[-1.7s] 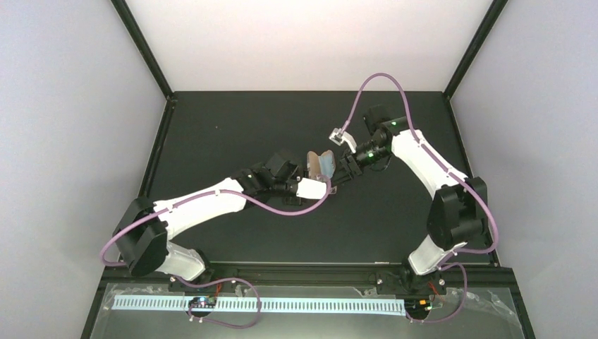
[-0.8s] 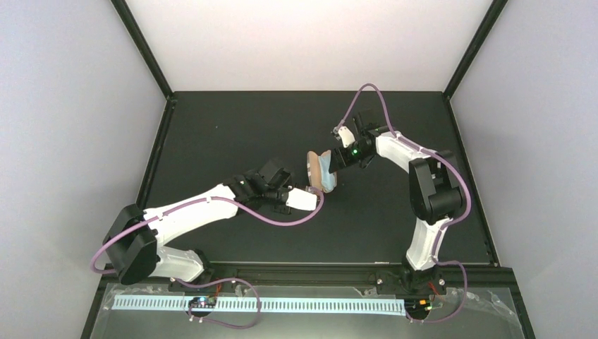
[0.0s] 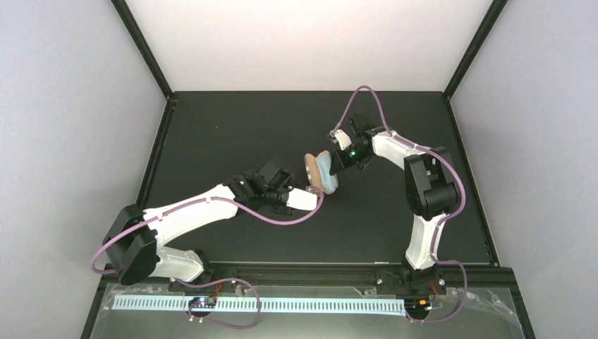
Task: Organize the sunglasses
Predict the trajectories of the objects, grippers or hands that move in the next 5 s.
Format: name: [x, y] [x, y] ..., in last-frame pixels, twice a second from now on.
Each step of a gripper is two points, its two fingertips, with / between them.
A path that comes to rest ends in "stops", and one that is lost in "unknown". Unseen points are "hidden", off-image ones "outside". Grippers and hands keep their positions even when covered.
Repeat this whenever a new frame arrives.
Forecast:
brown plaid glasses case: [320, 172] [318, 190] [317, 205] stops
pink sunglasses: [306, 194] [308, 193] [311, 194] [320, 200] stops
light blue cloth: [326, 172] [323, 187] [320, 199] stops
left gripper: [302, 195]/[300, 201] [304, 195]/[302, 201] [308, 195]/[305, 201] [314, 199]/[311, 204] [316, 197]/[313, 203] [315, 197]/[312, 203] [315, 198]/[312, 203] [315, 197]/[312, 203] [315, 197]/[312, 202] [316, 196]/[312, 203] [315, 190]/[310, 202]
right gripper: [330, 170]/[332, 174] [326, 180]/[329, 183] [323, 187]/[327, 191] [323, 186]/[327, 190] [329, 181]/[333, 186] [333, 181]/[337, 185] stops

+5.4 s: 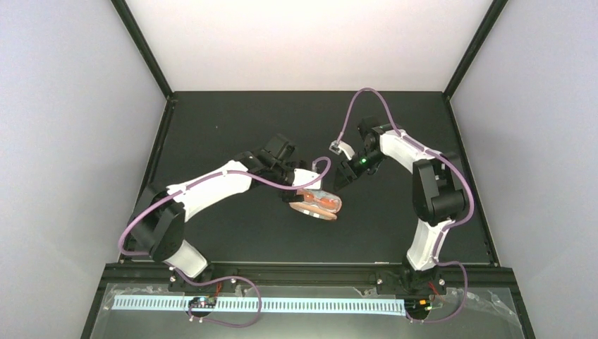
left gripper: [309, 184]/[304, 199] [301, 189]/[293, 215] [302, 187]/[294, 214] [304, 188]/[296, 214] [309, 187]/[303, 212] [311, 187]/[304, 211] [312, 187]/[305, 211] [313, 187]/[308, 208] stops
right gripper: [334, 185]/[337, 189] [325, 194]/[329, 196] [322, 192]/[326, 195] stops

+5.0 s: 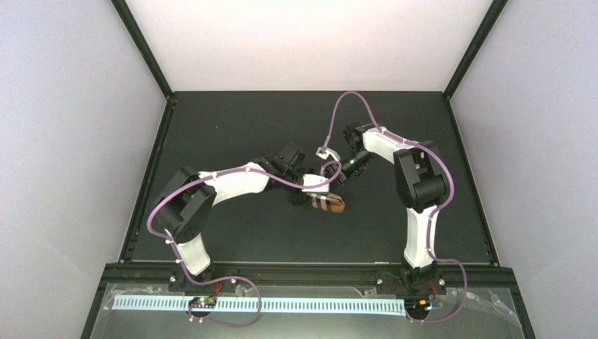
left gripper: [315, 187]/[310, 204] [315, 187]/[310, 203] [315, 187]/[310, 203] [312, 188]/[310, 203] [311, 188]/[308, 201] [308, 184]/[305, 197] [303, 178]/[302, 191] [291, 164]/[292, 175] [272, 146]/[271, 155] [248, 132]/[243, 145] [236, 127]/[229, 146]
right gripper: [325, 188]/[330, 192] [326, 187]/[331, 191] [327, 185]/[333, 189] [330, 192]/[335, 199] [333, 194]/[334, 207] [336, 189]/[334, 204] [339, 186]/[335, 201] [335, 189]/[335, 208] [329, 192]/[332, 214] [353, 155]/[356, 170] [380, 128]/[381, 146]

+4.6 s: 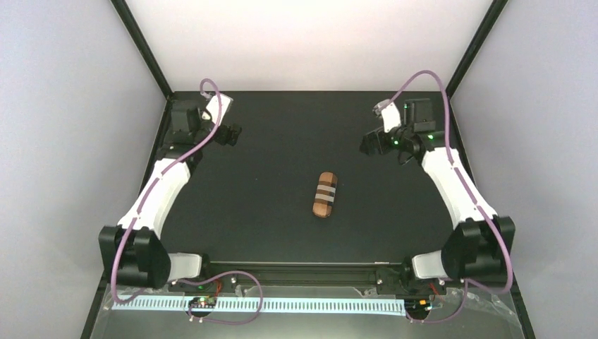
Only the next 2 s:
left gripper: [241, 128]/[235, 143] [234, 126]/[226, 147] [234, 136]/[224, 159] stops
right gripper: [362, 141]/[364, 155] [387, 124]/[388, 142] [391, 132]/[392, 151] stops

